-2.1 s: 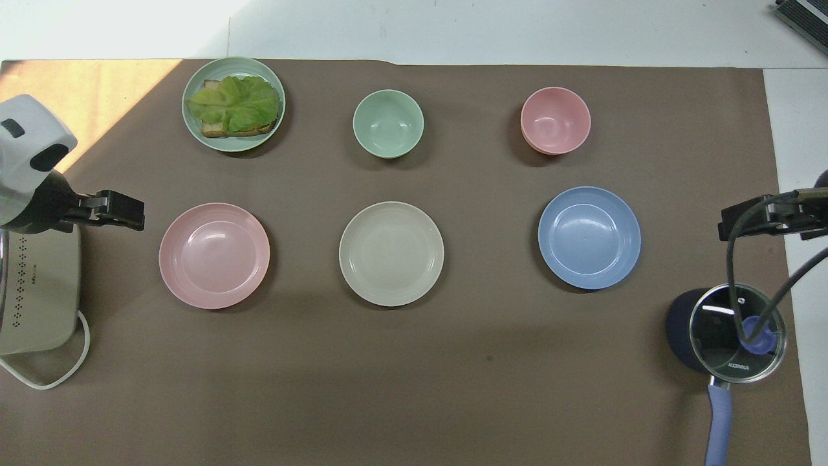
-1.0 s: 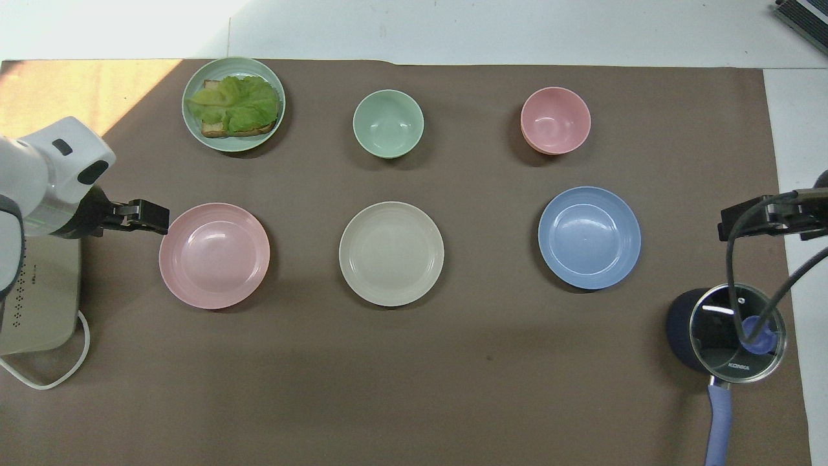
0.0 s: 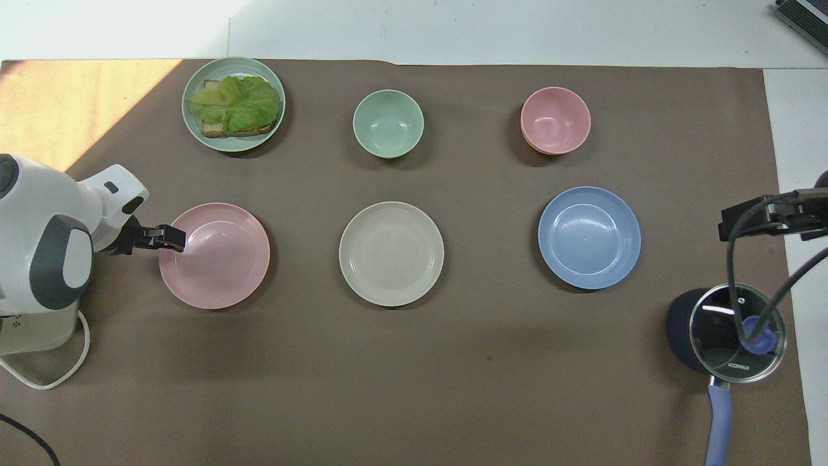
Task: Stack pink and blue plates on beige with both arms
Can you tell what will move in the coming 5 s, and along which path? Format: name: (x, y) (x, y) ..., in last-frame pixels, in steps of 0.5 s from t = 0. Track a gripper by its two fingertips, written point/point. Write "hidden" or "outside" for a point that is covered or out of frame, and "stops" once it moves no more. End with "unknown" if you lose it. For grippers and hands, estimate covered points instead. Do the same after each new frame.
pink plate: (215, 255) (216, 255) (219, 258) (234, 263) (315, 248) (380, 259) (391, 254) stops
robot's left gripper: (178, 244)/(130, 247) (182, 260)/(143, 262) (167, 264)/(165, 264) (156, 261)/(153, 261) (259, 256)/(256, 256) (327, 264)/(324, 264) (317, 250)/(283, 257) (185, 211)/(128, 220) (90, 210)/(22, 218) (94, 213)/(25, 220) (95, 215)/(26, 222)
robot's right gripper: (803, 231)/(726, 232) (803, 231)/(726, 232) (803, 232)/(727, 232) (803, 232)/(727, 232) (803, 232)/(727, 232) (803, 232)/(727, 232) (803, 232)/(727, 232) (808, 232)/(732, 232) (782, 216)/(712, 215) (726, 213)/(669, 212) (686, 226)/(639, 225)

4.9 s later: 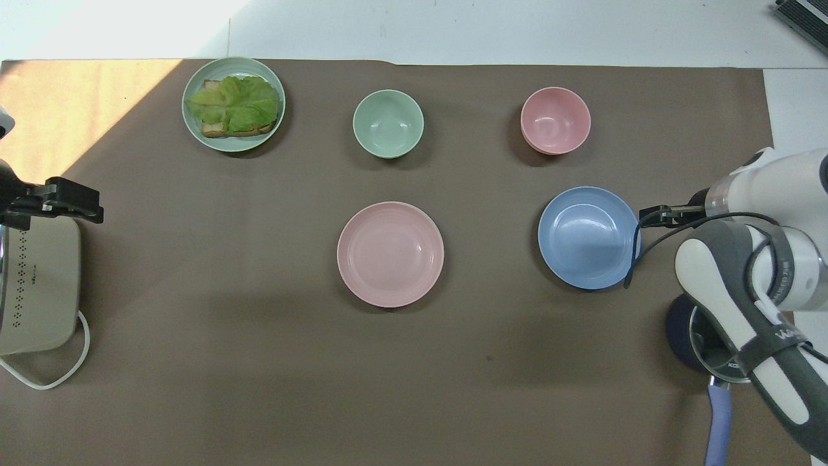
blue plate: (589, 237) (589, 237) (582, 237) (571, 224) (507, 217) (425, 238) (392, 257) stops
robot's right gripper: (694, 223)/(645, 222) (656, 232)/(620, 232) (631, 235)/(622, 235) (626, 227)/(624, 227) (561, 213)/(559, 213) (471, 243)/(469, 243) (447, 260)/(445, 259) (446, 258)/(444, 258) (448, 253)/(446, 253) (458, 253)/(435, 250) (548, 217)/(500, 209)

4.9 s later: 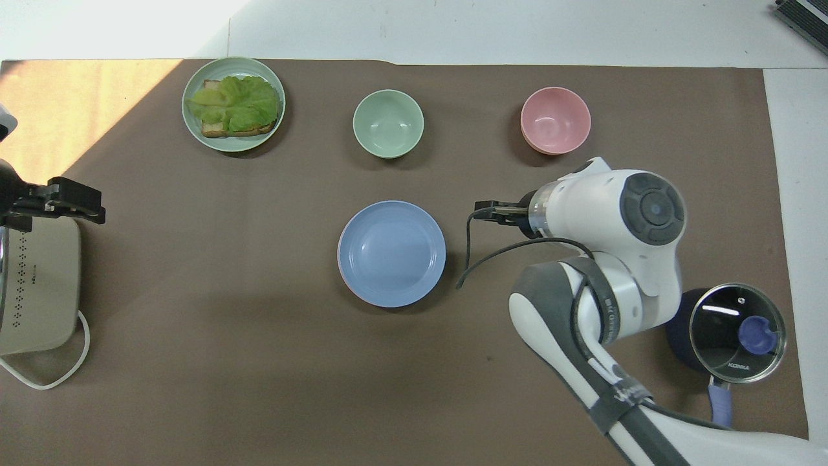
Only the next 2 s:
robot's right gripper: (531, 221)/(484, 214) (670, 196)/(614, 184) (807, 194)/(737, 189) outside/(761, 201) (805, 214)/(732, 209)

